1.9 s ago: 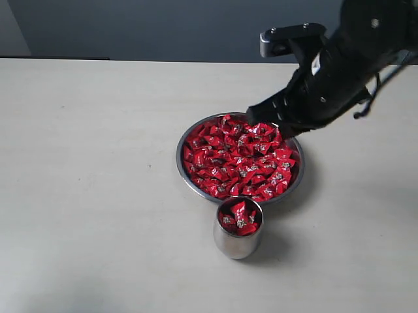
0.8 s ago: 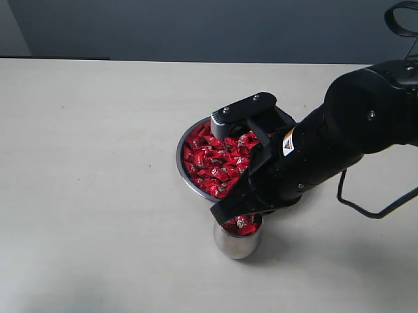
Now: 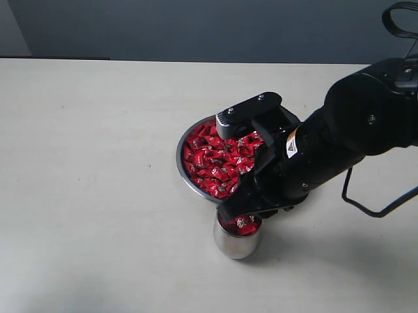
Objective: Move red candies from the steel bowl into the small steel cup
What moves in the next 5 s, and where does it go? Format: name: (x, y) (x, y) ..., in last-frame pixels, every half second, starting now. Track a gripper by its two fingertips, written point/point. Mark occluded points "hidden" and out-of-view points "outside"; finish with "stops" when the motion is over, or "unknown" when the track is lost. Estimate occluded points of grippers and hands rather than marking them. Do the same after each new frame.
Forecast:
robot's right gripper: (233, 212)/(253, 200) (229, 216)/(250, 206) (228, 210)/(251, 200) (228, 211)/(258, 197) (227, 209)/(258, 197) (225, 212)/(256, 200) (229, 138)/(261, 125) (258, 108)/(288, 100) (228, 133)/(254, 127) (226, 148)/(251, 141) (232, 151)/(247, 146)

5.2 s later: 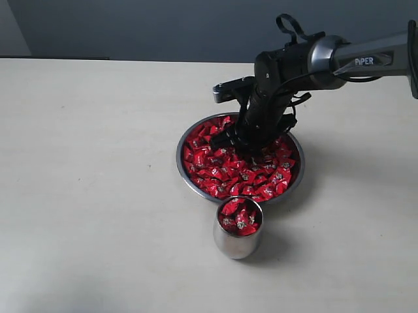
red wrapped candy: (248, 155) (246, 150) (245, 147) (247, 153) (249, 151) (251, 136) hidden hidden hidden hidden (241, 219)
robot's right gripper: (235, 159)/(246, 155) (237, 144)/(246, 142) (240, 148)/(248, 145) (242, 159)/(249, 156) (242, 153)/(250, 151) (241, 133)/(249, 131) (258, 123)/(268, 121) (242, 186)/(252, 182) (229, 218)/(239, 213) (226, 217)/(236, 211) (222, 216)/(238, 207)

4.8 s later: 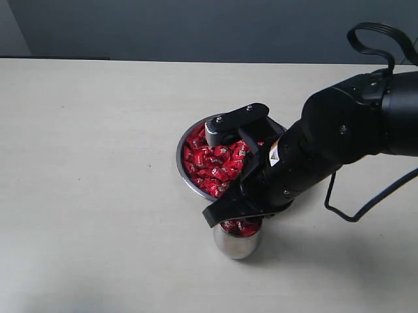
robot's right gripper: (223, 218)/(240, 209) (218, 209)/(235, 201) (220, 189)/(237, 180) (271, 124)/(290, 117) (260, 129)/(276, 126) (243, 115)/(257, 111) (248, 119)/(262, 113) (251, 130)/(265, 126) (243, 132)/(256, 128) (247, 129)/(261, 125) (247, 129)/(260, 125)

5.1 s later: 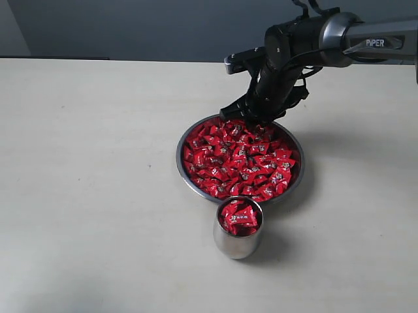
red wrapped candy: (259, 129) (261, 134) (260, 134) (260, 122) (252, 164) (260, 202) (252, 205) (246, 212) (244, 215) (242, 213) (242, 211)
robot's right gripper: (246, 130)/(259, 126) (246, 137)/(260, 133) (254, 134)/(254, 134) (260, 117)/(260, 117) (242, 156)/(242, 156) (248, 191)/(248, 191) (240, 198)/(240, 198) (236, 207)/(236, 207) (236, 213)/(236, 213) (230, 212)/(241, 207) (226, 206)/(244, 199)

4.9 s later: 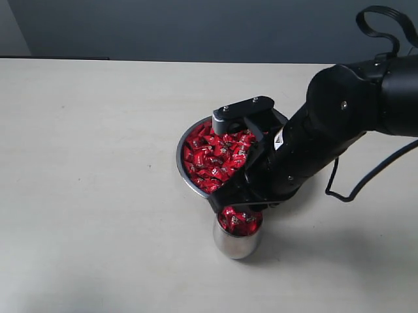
robot's right gripper: (227, 211)/(244, 203) (231, 163)/(248, 154) (250, 107)/(250, 107) (266, 84)/(267, 84) (278, 72)/(278, 72) (403, 38)/(403, 38) outside outside outside outside outside

